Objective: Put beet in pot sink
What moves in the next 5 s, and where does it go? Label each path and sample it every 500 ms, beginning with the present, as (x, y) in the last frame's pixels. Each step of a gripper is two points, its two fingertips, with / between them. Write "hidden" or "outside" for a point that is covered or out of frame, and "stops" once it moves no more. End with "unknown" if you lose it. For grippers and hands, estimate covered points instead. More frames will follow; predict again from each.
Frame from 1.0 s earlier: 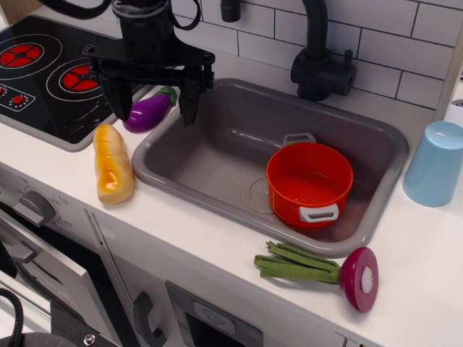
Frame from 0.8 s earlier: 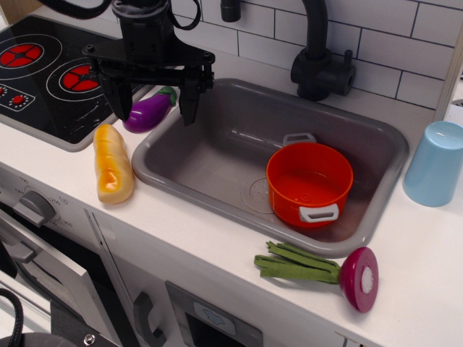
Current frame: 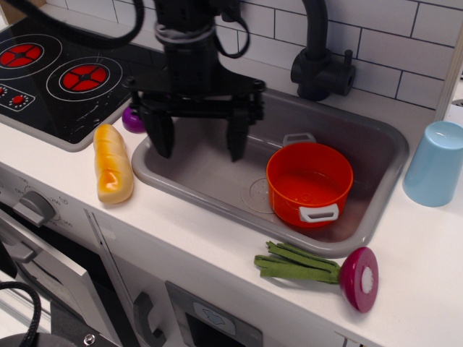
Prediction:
purple toy beet with green leaves: (332, 273) (332, 273) (332, 273) (332, 274) (332, 280) (339, 273) (307, 226) (278, 170) (292, 166) (305, 172) (318, 177)
black robot gripper: (166, 157)/(236, 160) (246, 197)/(325, 202) (304, 247)/(391, 259) (318, 269)/(400, 285) (326, 296)/(404, 317) (340, 287)/(387, 300) (312, 237)/(352, 241) (285, 180)/(318, 178) (300, 176)/(328, 173) (294, 162)/(338, 160) (288, 149)/(347, 146)

